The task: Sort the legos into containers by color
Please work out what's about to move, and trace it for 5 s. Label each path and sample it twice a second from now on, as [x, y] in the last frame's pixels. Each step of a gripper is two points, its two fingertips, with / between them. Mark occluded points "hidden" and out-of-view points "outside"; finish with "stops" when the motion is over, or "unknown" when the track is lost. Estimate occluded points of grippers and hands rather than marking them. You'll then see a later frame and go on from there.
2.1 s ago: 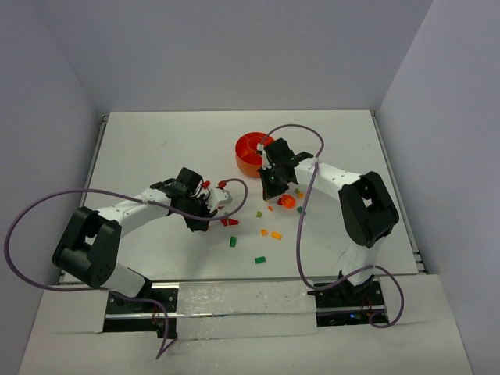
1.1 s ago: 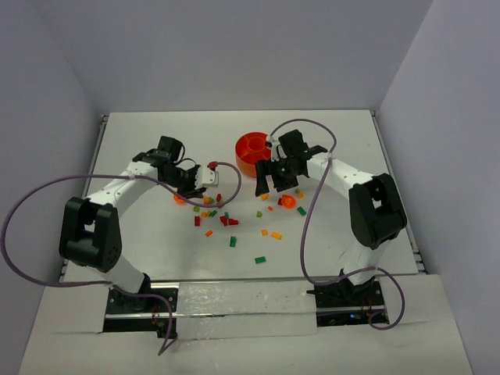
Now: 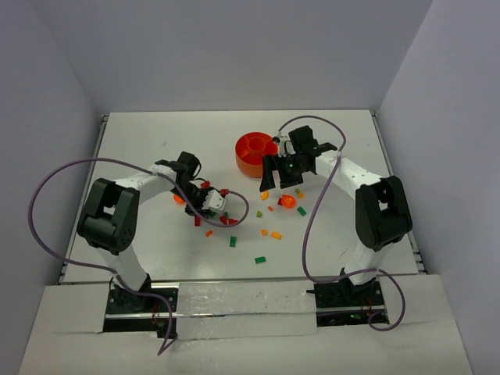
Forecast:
robot's left gripper: [212, 210]/[209, 218] [210, 214]/[209, 218] [216, 210]/[215, 213] [226, 206]/[226, 210] [228, 204]/[228, 207] [228, 201]/[229, 205] [229, 200]/[229, 203] [219, 215]/[220, 218] [210, 229]/[210, 232] [209, 213]/[210, 221] [206, 193]/[208, 200]
robot's right gripper: [261, 190]/[280, 187] [261, 191]/[280, 188] [251, 192]/[265, 192] [229, 191]/[237, 194] [228, 194]/[232, 196] [229, 196]/[232, 198] [229, 197]/[230, 198] [237, 197]/[237, 197] [250, 202]/[250, 202] [248, 205]/[255, 205] [239, 203]/[246, 201]

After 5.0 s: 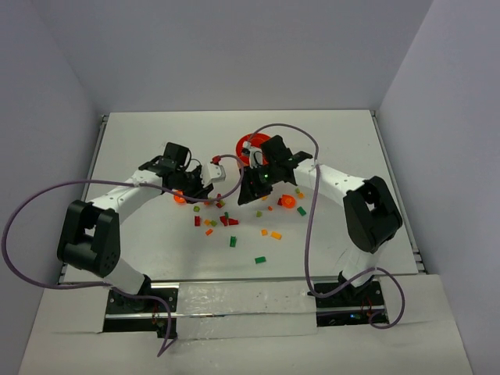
robot's left gripper: [206, 193]/[208, 200] [212, 193]/[215, 201] [217, 202]/[222, 209] [218, 207]/[221, 212] [218, 205]/[223, 211] [222, 202]/[225, 210] [223, 202]/[224, 210] [224, 197]/[224, 209] [228, 197]/[226, 208] [228, 200]/[226, 208] [228, 202]/[228, 207]
robot's right gripper: [239, 203]/[247, 200] [242, 201]/[253, 197] [246, 194]/[260, 190] [248, 192]/[262, 188] [249, 192]/[263, 188] [249, 192]/[262, 188] [249, 192]/[263, 188] [252, 189]/[268, 185] [263, 184]/[280, 182] stops

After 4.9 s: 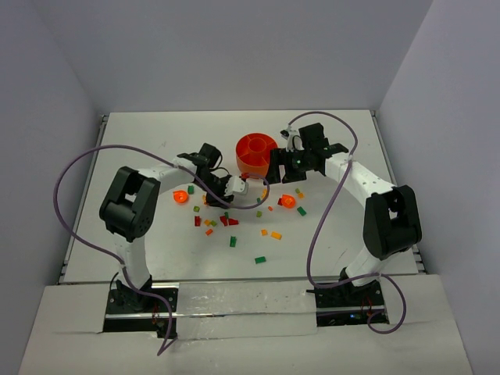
lime green square lego: hidden [230, 200] [236, 194] [236, 194] [237, 195] hidden hidden hidden hidden [275, 204] [285, 218]
robot's left gripper: [229, 201]/[227, 208] [228, 200]/[228, 203] [232, 192]/[233, 195] [233, 195]/[234, 198] [233, 195]/[234, 199] [234, 195]/[235, 199] [234, 196]/[235, 199] [233, 199]/[234, 203] [218, 219]/[219, 222] [215, 216]/[217, 224] [203, 197]/[210, 204]
robot's right gripper: [265, 183]/[282, 181] [265, 190]/[281, 190] [250, 179]/[262, 182] [235, 189]/[246, 191] [236, 192]/[242, 193] [233, 190]/[239, 192] [233, 195]/[236, 196] [237, 195]/[239, 196] [264, 193]/[267, 194] [271, 202]/[276, 201] [268, 203]/[280, 201]

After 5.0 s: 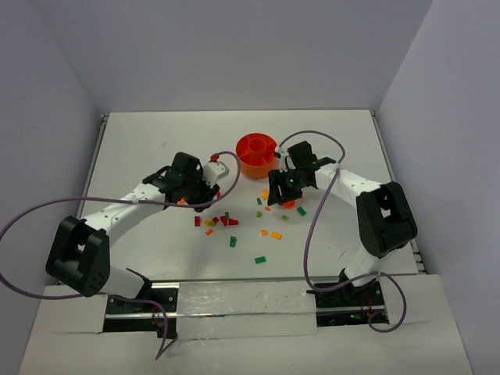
lime green square lego: hidden [211, 201] [211, 201] [213, 199] [214, 199] [220, 205] [224, 209] [226, 212] [227, 213] hidden hidden
curved orange lego: hidden hidden hidden hidden [211, 196] [217, 202] [220, 206] [221, 209] [220, 209] hidden hidden
robot's left gripper: [204, 198]/[210, 206] [201, 198]/[207, 201] [202, 203]/[208, 205] [205, 201]/[209, 203] [208, 200]/[208, 200] [211, 200]/[211, 201] [217, 211]/[218, 212] [218, 212]/[218, 213] stops
robot's right gripper: [268, 204]/[280, 202] [267, 194]/[279, 192] [269, 192]/[282, 190] [270, 192]/[282, 190] [265, 191]/[275, 190] [240, 193]/[249, 194] [226, 202]/[234, 203] [224, 207]/[231, 208] [221, 211]/[227, 212] [222, 211]/[224, 212] [226, 211]/[228, 212]

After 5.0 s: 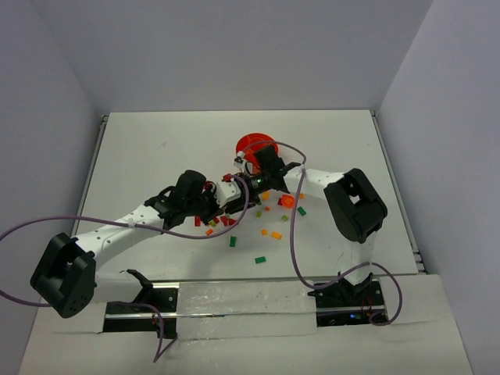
curved orange lego: hidden hidden [225, 216] [225, 225] [227, 222] [238, 226] [251, 233] [263, 240] stops
tiny orange lego: hidden hidden hidden hidden hidden hidden hidden [221, 213] [212, 208] [205, 204] [216, 194]
robot's left gripper: [222, 211]/[222, 212] [218, 218]/[218, 218] [220, 220]/[221, 220] [224, 230]/[224, 232] [226, 226]/[226, 227] [227, 226]/[227, 227] [228, 223]/[228, 224] [218, 214]/[219, 214] [203, 194]/[203, 195] [203, 206]/[203, 206] [215, 198]/[216, 199]
robot's right gripper: [226, 211]/[229, 212] [233, 211]/[236, 212] [236, 215]/[244, 215] [231, 213]/[235, 212] [230, 214]/[231, 215] [227, 215]/[227, 216] [227, 219]/[227, 219] [236, 203]/[239, 203] [256, 176]/[262, 175] [265, 177]/[275, 173] [272, 177]/[283, 173]

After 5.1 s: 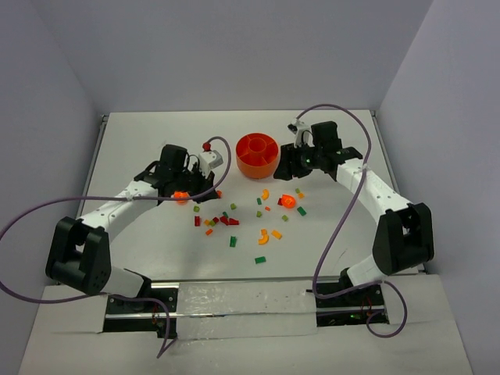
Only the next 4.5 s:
tiny orange lego: [219, 192] hidden hidden [239, 134] hidden hidden hidden hidden hidden hidden
robot's left gripper: [217, 195]/[218, 196] [215, 165]/[216, 166] [220, 150]/[221, 151] [243, 139]/[243, 140] [255, 146]/[256, 147] [258, 146]/[260, 149] [253, 142]/[257, 148] [230, 116]/[236, 123] [225, 125]/[232, 131] [224, 125]/[230, 131]
robot's right gripper: [274, 176]/[285, 172] [292, 166]/[311, 157] [298, 155]/[322, 146] [290, 162]/[312, 152] [295, 173]/[315, 163] [297, 175]/[317, 166] [299, 171]/[311, 166] [296, 194]/[302, 191] [293, 199]/[298, 197] [290, 202]/[294, 200]

